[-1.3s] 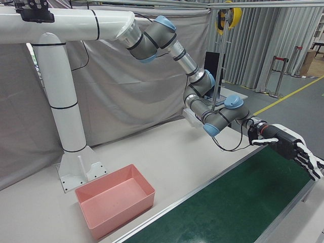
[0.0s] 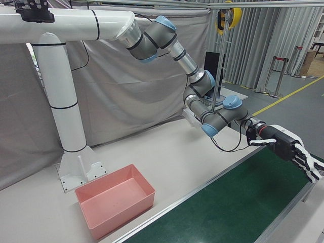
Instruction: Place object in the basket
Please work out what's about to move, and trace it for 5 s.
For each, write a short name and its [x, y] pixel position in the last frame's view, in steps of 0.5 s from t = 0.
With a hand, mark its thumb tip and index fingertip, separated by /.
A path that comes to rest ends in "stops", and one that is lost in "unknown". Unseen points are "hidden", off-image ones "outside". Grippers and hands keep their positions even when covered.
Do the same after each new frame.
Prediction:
white and black five-fingered robot hand: [250, 142]/[319, 179] [249, 147]/[315, 183] [249, 149]/[317, 187] [250, 150]/[318, 189] [250, 150]/[318, 190] [250, 150]/[317, 190] [249, 150]/[317, 191] [249, 150]/[316, 191] [248, 151]/[315, 192] [248, 151]/[314, 193] [242, 158]/[306, 205]

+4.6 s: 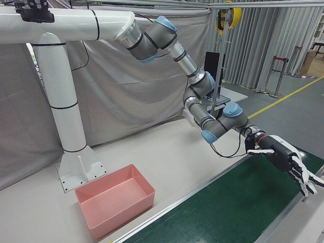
plastic drink bottle with yellow cap: hidden hidden [147, 241] [162, 235] [176, 229] [187, 221] [194, 220] [200, 220] [180, 214] [149, 207] [118, 200]
white and black five-fingered robot hand: [248, 151]/[313, 193] [240, 160]/[304, 208] [230, 169]/[290, 222] [215, 179]/[267, 232] [199, 188]/[243, 242] [189, 194]/[229, 242] [187, 205]/[215, 241] [186, 216]/[202, 239] [167, 209]/[174, 230] [141, 196]/[141, 220] [115, 182]/[108, 209]

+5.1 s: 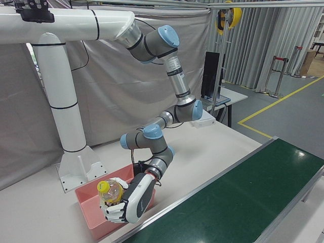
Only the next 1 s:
plastic drink bottle with yellow cap: [113, 198] [104, 201] [95, 204]
white and black five-fingered robot hand: [110, 180]/[102, 208] [99, 178]/[91, 205] [90, 177]/[79, 203]

